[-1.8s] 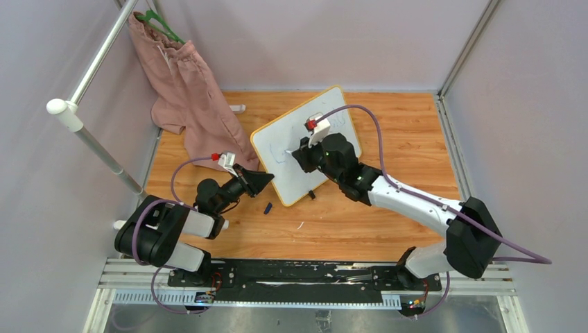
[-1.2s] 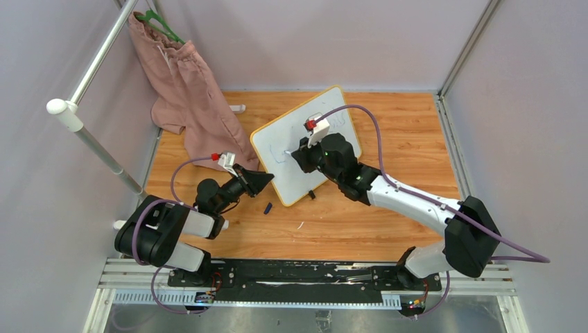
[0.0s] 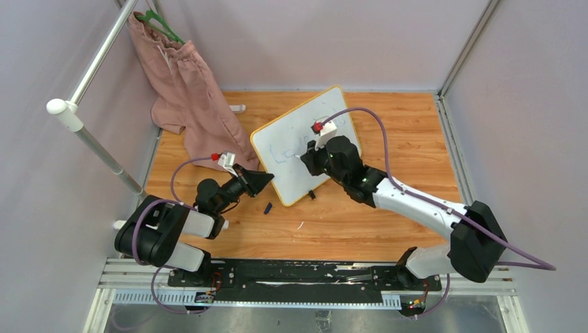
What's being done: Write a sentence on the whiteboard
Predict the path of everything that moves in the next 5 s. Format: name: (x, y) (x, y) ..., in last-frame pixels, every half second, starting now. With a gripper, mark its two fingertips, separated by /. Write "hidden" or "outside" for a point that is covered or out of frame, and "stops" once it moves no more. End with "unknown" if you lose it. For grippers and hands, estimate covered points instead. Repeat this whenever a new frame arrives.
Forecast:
white marker pen: (303, 158) (333, 165) (333, 179) (312, 175) (312, 173) (312, 178) (309, 177) (307, 175) (301, 180) (303, 181) (308, 179)
robot's right gripper: (303, 156)/(305, 155) (334, 162)/(336, 161) (333, 177)/(335, 176) (311, 173)/(313, 172) (310, 170)/(312, 169) (312, 175)/(313, 174) (311, 174)/(312, 173) (306, 172)/(307, 172) (299, 178)/(301, 177) (303, 181)/(305, 180) (308, 178)/(309, 177)

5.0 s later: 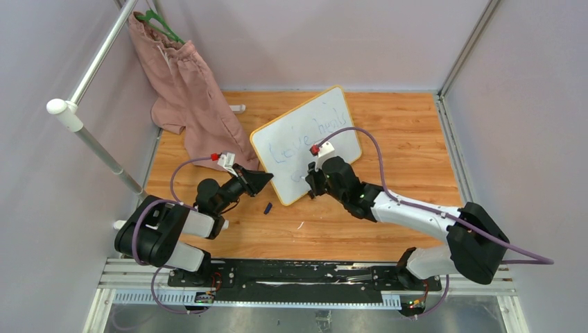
white marker pen: (309, 179) (308, 174) (309, 176) (311, 175) (313, 165) (310, 162) (310, 167) (313, 174) (318, 176) (322, 169) (321, 164)
robot's right gripper: (308, 177)/(309, 176) (307, 171)/(309, 170) (307, 172)/(309, 171) (310, 174)/(312, 173) (314, 160)/(316, 159) (309, 160)/(311, 159) (310, 163)/(311, 163) (313, 172)/(315, 171) (316, 176)/(318, 175) (324, 164)/(325, 163) (320, 162)/(322, 162)

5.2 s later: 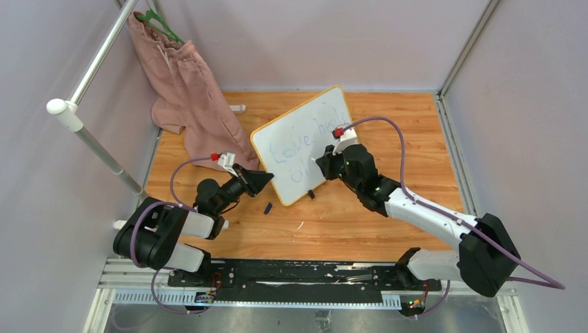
white marker pen: (319, 162) (317, 160) (317, 162) (319, 167) (320, 172) (327, 170) (333, 169) (334, 173) (331, 173) stops
robot's right gripper: (318, 159)/(320, 159) (316, 156)/(318, 156) (316, 159)/(318, 158) (318, 165)/(320, 164) (320, 170)/(322, 169) (325, 171)/(327, 170) (333, 166)/(335, 166) (335, 170)/(336, 170) (331, 170)/(332, 170) stops

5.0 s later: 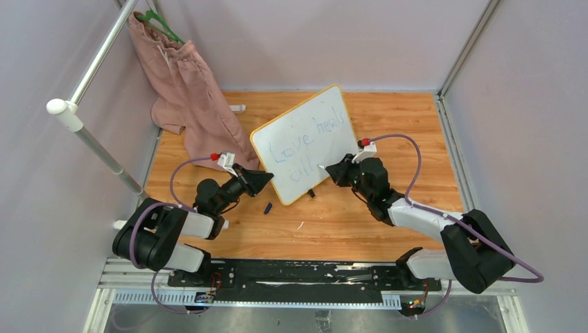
white marker pen: (328, 170) (328, 170) (328, 170) (333, 163) (341, 168) (349, 174) (354, 178) (359, 182) (360, 186) stops
robot's left gripper: (272, 173)/(273, 174) (272, 173)/(273, 174) (272, 173)/(273, 174) (272, 173)/(273, 174) (271, 174)/(273, 174) (266, 172)/(274, 175) (233, 177)/(251, 176) (211, 195)/(231, 182) (235, 209)/(259, 207) (252, 204)/(270, 208) (258, 204)/(272, 208)
robot's right gripper: (328, 167)/(329, 167) (328, 167)/(329, 167) (329, 168)/(330, 168) (333, 161)/(335, 161) (343, 164)/(344, 164) (351, 172)/(352, 172) (356, 174)/(358, 174) (360, 180)/(361, 180) (361, 185)/(363, 184) stops

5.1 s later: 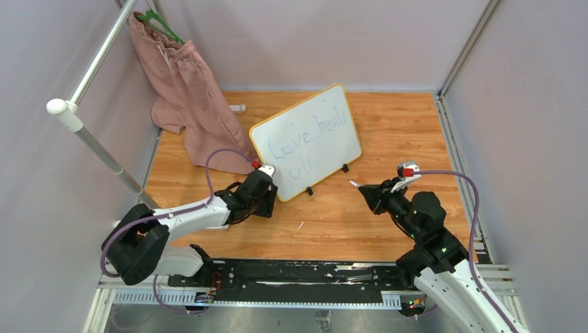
white marker pen: (360, 188) (360, 188) (361, 188) (361, 188) (362, 189) (362, 189) (362, 189) (352, 177) (341, 163) (309, 155) (301, 145)
blue marker cap: hidden hidden hidden hidden hidden hidden hidden hidden (281, 145) (267, 112) (247, 99)
robot's left gripper: (260, 204)/(272, 208) (266, 208)/(271, 210) (266, 220)/(271, 221) (264, 215)/(277, 218) (266, 219)/(276, 222) (269, 219)/(276, 222) (271, 219)/(274, 221) (273, 207)/(276, 208) (281, 145)/(283, 146) (269, 108)/(269, 108) (244, 95)/(243, 95)
robot's right gripper: (361, 186)/(363, 186) (361, 186)/(363, 186) (362, 186)/(364, 186) (363, 187)/(365, 186) (363, 187)/(365, 186) (363, 187)/(365, 186) (363, 187)/(365, 186) (362, 185)/(363, 184) (342, 161)/(344, 160) (301, 158)/(303, 156) (301, 145)/(304, 143)

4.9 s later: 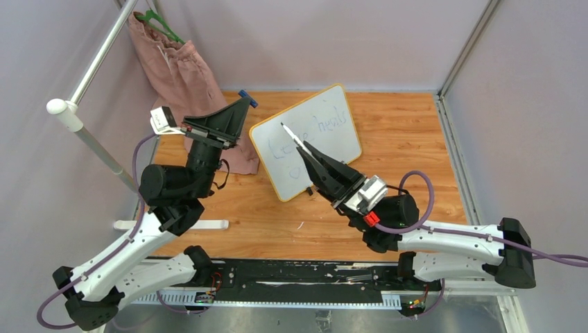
white marker pen: (301, 145) (301, 142) (290, 142) (288, 141) (289, 140) (289, 140) (289, 139) stops
blue marker cap: (248, 98) (243, 99) (249, 101) (254, 103) (257, 106) (260, 108) stops
robot's left gripper: (248, 96)/(247, 95) (243, 96)/(241, 96) (249, 97)/(247, 97) (255, 101)/(253, 101) (259, 104)/(257, 104) (260, 106)/(259, 106) (262, 107)/(260, 107) (262, 107)/(260, 107) (262, 108)/(260, 108) (264, 110)/(262, 110) (266, 111)/(265, 111)
robot's right gripper: (299, 146)/(301, 144) (300, 143)/(302, 140) (288, 143)/(290, 140) (287, 141)/(289, 139) (287, 140)/(290, 137) (288, 139)/(290, 136) (286, 138)/(288, 135) (286, 137)/(288, 134) (285, 137)/(287, 134) (283, 136)/(285, 133) (279, 132)/(282, 129)

